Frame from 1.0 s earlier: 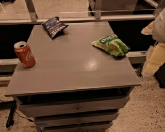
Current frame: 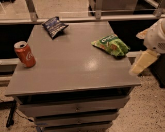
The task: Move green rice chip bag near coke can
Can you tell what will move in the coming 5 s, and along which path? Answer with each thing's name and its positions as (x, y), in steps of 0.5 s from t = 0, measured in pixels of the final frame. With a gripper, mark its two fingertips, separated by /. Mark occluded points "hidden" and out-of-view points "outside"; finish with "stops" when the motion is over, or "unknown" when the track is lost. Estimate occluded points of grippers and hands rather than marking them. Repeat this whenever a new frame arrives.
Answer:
green rice chip bag: (111, 45) (111, 45) (111, 45) (111, 45) (110, 43) (98, 42) (82, 39) (67, 40) (54, 44) (48, 47) (47, 48)
red coke can: (25, 55) (25, 55) (25, 55) (25, 55) (25, 55) (25, 55) (25, 55) (25, 55) (23, 55) (18, 57) (17, 58)
robot gripper: (131, 73)/(137, 36) (119, 65)/(131, 34) (110, 56)/(127, 29) (107, 49)/(121, 33) (109, 44)/(115, 38) (99, 43)/(104, 37) (85, 39)/(90, 34) (70, 40)/(75, 33) (57, 44)/(62, 37) (51, 47)/(55, 39) (49, 48)/(53, 41)

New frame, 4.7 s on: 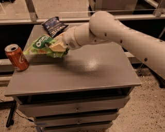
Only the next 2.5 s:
green rice chip bag: (47, 47) (46, 49) (46, 50) (46, 50) stops
robot gripper: (49, 47)/(54, 39) (49, 49)/(53, 41) (48, 50)/(53, 42) (48, 53)/(53, 42) (46, 59)/(52, 42) (48, 62)/(58, 37)

